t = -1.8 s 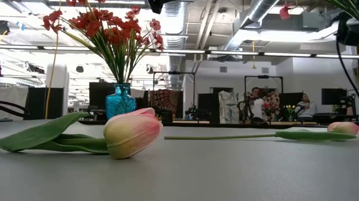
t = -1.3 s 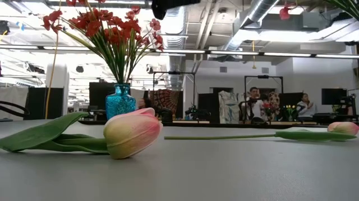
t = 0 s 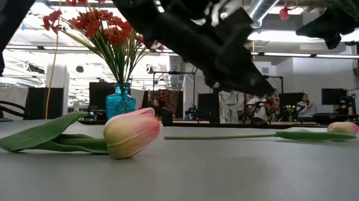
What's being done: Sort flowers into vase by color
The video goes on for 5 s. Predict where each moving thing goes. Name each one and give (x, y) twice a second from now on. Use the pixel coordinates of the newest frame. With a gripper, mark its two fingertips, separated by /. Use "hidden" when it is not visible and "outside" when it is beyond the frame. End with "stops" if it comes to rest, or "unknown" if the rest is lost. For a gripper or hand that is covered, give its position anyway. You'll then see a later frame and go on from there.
pink tulip with green stem: (275, 135) (275, 135) (273, 134) (261, 131) (245, 92) (230, 61) (216, 30) (205, 5) (205, 5) (207, 5) (209, 6)
robot's left gripper: (264, 93)/(271, 92) (289, 126)/(300, 128) (278, 139)/(288, 141) (277, 134)/(277, 134) (256, 95)/(256, 95) (236, 45)/(236, 45) outside outside stops
robot's right gripper: (296, 30)/(296, 31) (296, 35)/(296, 36) (296, 34)/(296, 35) (297, 34)/(297, 35) (298, 30)/(296, 38) (295, 5)/(291, 17) outside outside outside outside outside

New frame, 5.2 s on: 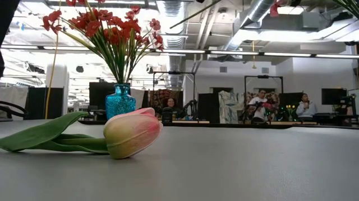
pink tulip with green stem: (210, 6) (225, 11) (229, 17) (229, 18) (229, 18) hidden hidden hidden hidden hidden hidden
robot's left gripper: outside outside (241, 6)/(245, 3) (241, 8)/(242, 7) (239, 1)/(239, 1) outside outside outside outside outside outside
robot's right gripper: outside outside outside outside outside outside outside outside outside (277, 12)/(277, 14) (277, 35)/(277, 37)

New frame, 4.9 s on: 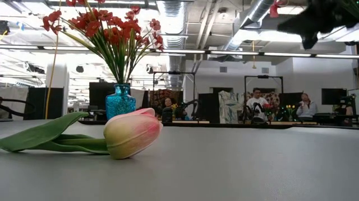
robot's left gripper: outside outside outside outside outside outside outside outside (99, 35)/(84, 17) (93, 84)/(74, 68) (83, 109)/(55, 93)
robot's right gripper: (278, 25)/(277, 27) (279, 54)/(279, 56) (281, 50)/(280, 50) (287, 37)/(287, 38) (290, 52)/(289, 53) (284, 52)/(284, 53) (275, 62)/(275, 63) stops

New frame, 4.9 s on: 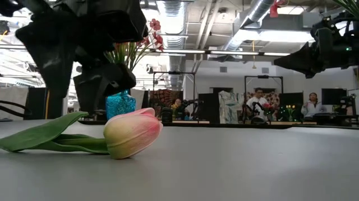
robot's left gripper: (85, 111)/(59, 96) (72, 121)/(38, 109) (71, 129)/(35, 122) (61, 152)/(20, 152) (60, 152)/(56, 152) (97, 88)/(97, 88) outside outside outside outside outside

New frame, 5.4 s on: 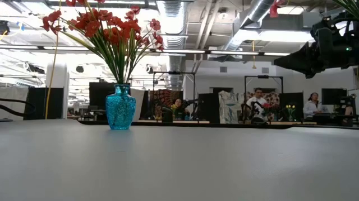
robot's left gripper: outside outside outside outside outside outside outside outside (73, 13)/(73, 13) (91, 46)/(91, 46) (96, 61)/(96, 61)

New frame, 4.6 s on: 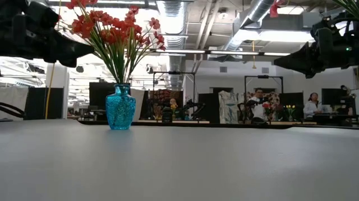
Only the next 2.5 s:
robot's left gripper: (93, 50)/(93, 50) (96, 61)/(96, 61) stops

